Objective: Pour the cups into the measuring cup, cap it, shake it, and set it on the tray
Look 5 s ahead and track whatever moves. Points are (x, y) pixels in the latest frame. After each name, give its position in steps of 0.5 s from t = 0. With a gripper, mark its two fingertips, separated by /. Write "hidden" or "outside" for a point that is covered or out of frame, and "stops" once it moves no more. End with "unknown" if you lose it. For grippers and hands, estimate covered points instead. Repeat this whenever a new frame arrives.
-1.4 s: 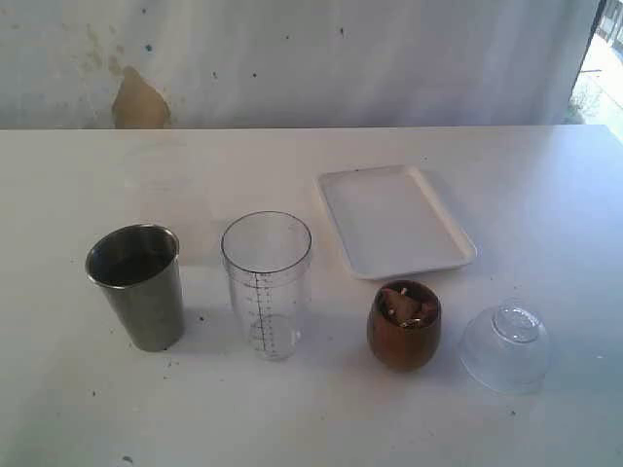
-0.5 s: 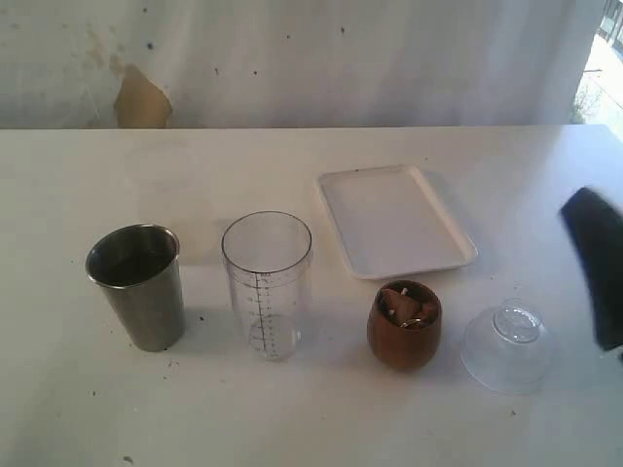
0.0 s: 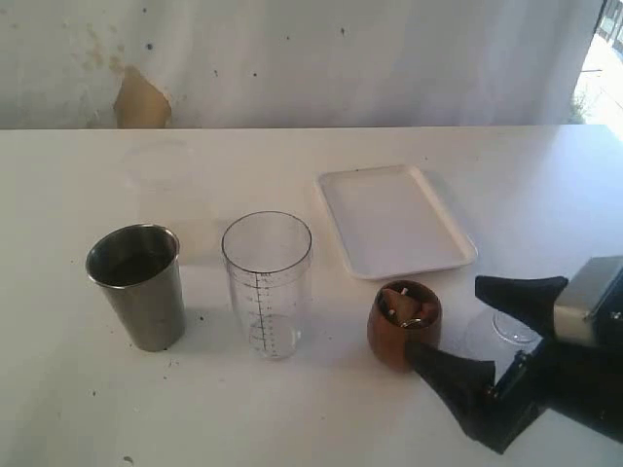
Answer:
brown wooden cup: (404, 326) (406, 324) (409, 322) (412, 319) (417, 314) (413, 315) (404, 321) (404, 321) (405, 321) (407, 319) (413, 314)
clear dome lid: (506, 347) hidden hidden hidden hidden hidden hidden hidden hidden (506, 315) (513, 310)
brown chunks: (406, 306) (407, 305) (409, 304) (412, 301) (421, 295) (418, 296) (405, 303) (405, 303) (405, 302) (407, 301) (414, 295)
gold coins: (412, 323) (414, 322) (416, 320) (418, 319) hidden hidden (414, 320) (414, 320) (415, 319) (419, 318) (427, 312)
robot's right gripper: (407, 349)/(475, 286) (391, 343)/(449, 285) (368, 336)/(423, 272) (392, 333)/(451, 271) (370, 352)/(423, 280) (367, 344)/(421, 277) (368, 333)/(424, 265) (374, 354)/(430, 295) (361, 341)/(414, 283) (375, 346)/(428, 285) (387, 346)/(443, 287)

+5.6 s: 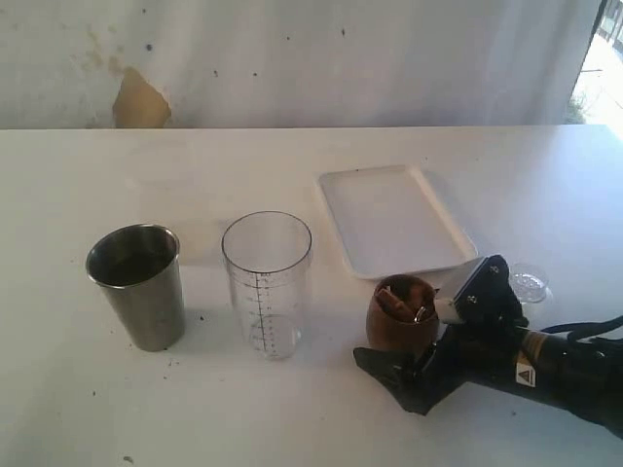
brown wooden cup: (402, 318) (402, 318) (400, 316) (394, 312) (390, 309) (386, 258) (368, 177) (327, 138) (304, 146) (291, 150) (285, 159)
brown chunks: (402, 301) (402, 301) (399, 299) (393, 294) (388, 290) (385, 242) (368, 162) (321, 131) (297, 146) (283, 154) (276, 167)
gold coins: (420, 314) (420, 314) (416, 312) (408, 307) (403, 303) (401, 258) (383, 180) hidden hidden hidden hidden
robot's right gripper: (357, 359)/(408, 303) (352, 349)/(402, 296) (350, 338)/(401, 289) (336, 349)/(386, 299) (347, 335)/(385, 301) (336, 328)/(370, 281) (327, 194)/(370, 150) (285, 168)/(318, 109) (285, 187)/(302, 117) (273, 188)/(284, 116) (273, 184)/(278, 111)

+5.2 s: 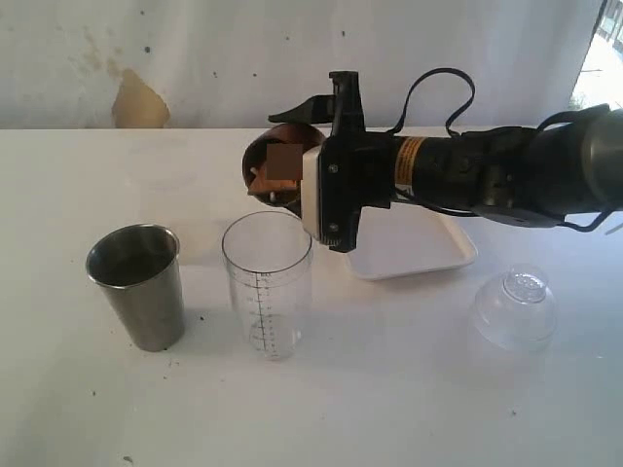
brown wooden cup: (285, 164) (285, 165) (276, 178) (276, 181) (277, 181) (274, 178) (271, 174) (268, 172) (271, 176) (276, 179) (274, 144)
brown chunks: (276, 175) (275, 193) (275, 302) (273, 326) (273, 327) (270, 311) (266, 291) (265, 288) (269, 330) stops
gold coins: hidden hidden (291, 207) (293, 209) (296, 210) (293, 235) (289, 265) (285, 297) (285, 307) (286, 309) (286, 319)
robot's right gripper: (274, 191)/(273, 118) (278, 191)/(268, 120) (274, 192)/(251, 128) (279, 189)/(250, 132) (281, 185)/(248, 132) (273, 181)/(241, 126) (274, 178)/(239, 129) (265, 174)/(232, 120) (271, 171)/(233, 127) (273, 170)/(231, 134) (261, 187)/(245, 116)

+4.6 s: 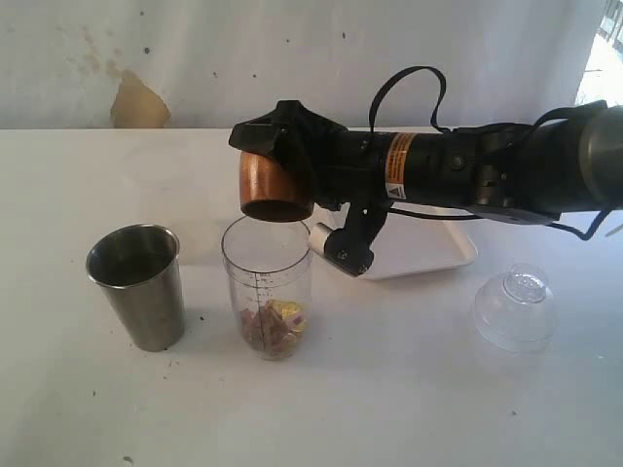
brown wooden cup: (276, 179) (274, 135) (326, 54) (471, 75) (500, 123) (496, 156) (489, 160) (485, 171) (483, 180) stops
robot's right gripper: (273, 170)/(231, 134) (255, 173)/(263, 96) (291, 89)/(346, 62) (433, 77)/(490, 71) (454, 156)/(504, 149) (460, 162)/(508, 158) (458, 162)/(505, 157) (452, 178)/(498, 171) (439, 186)/(499, 172) (443, 163)/(506, 149) (457, 110)/(527, 96)

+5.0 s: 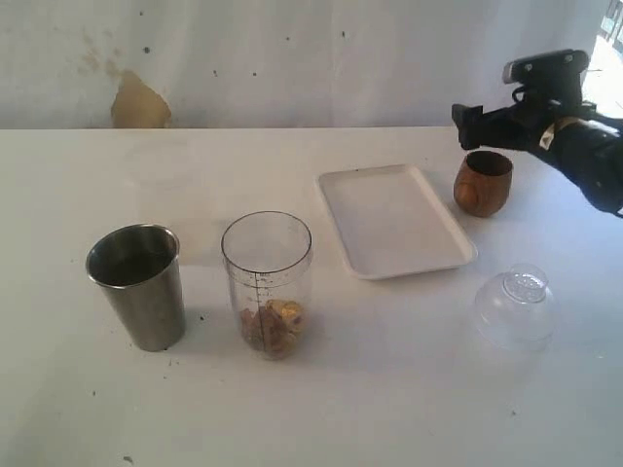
robot's right gripper: (457, 110)/(527, 96) (524, 1)/(534, 1) outside outside outside outside outside outside outside stops

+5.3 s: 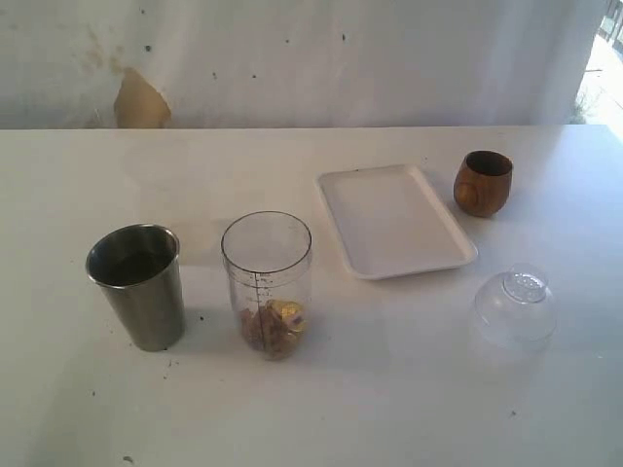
steel cup: (137, 287) (137, 287) (137, 287) (137, 287) (137, 287) (142, 286) (148, 284) (150, 283) (150, 283) (152, 282) (155, 281)
robot's left gripper: outside outside outside/(61, 292) (49, 290)/(121, 331) (97, 301)/(154, 336) (136, 289)/(184, 332) (143, 252)/(192, 295) (157, 256)/(205, 297) (157, 255)/(205, 296) (166, 261)/(199, 291) (171, 265)/(203, 299)

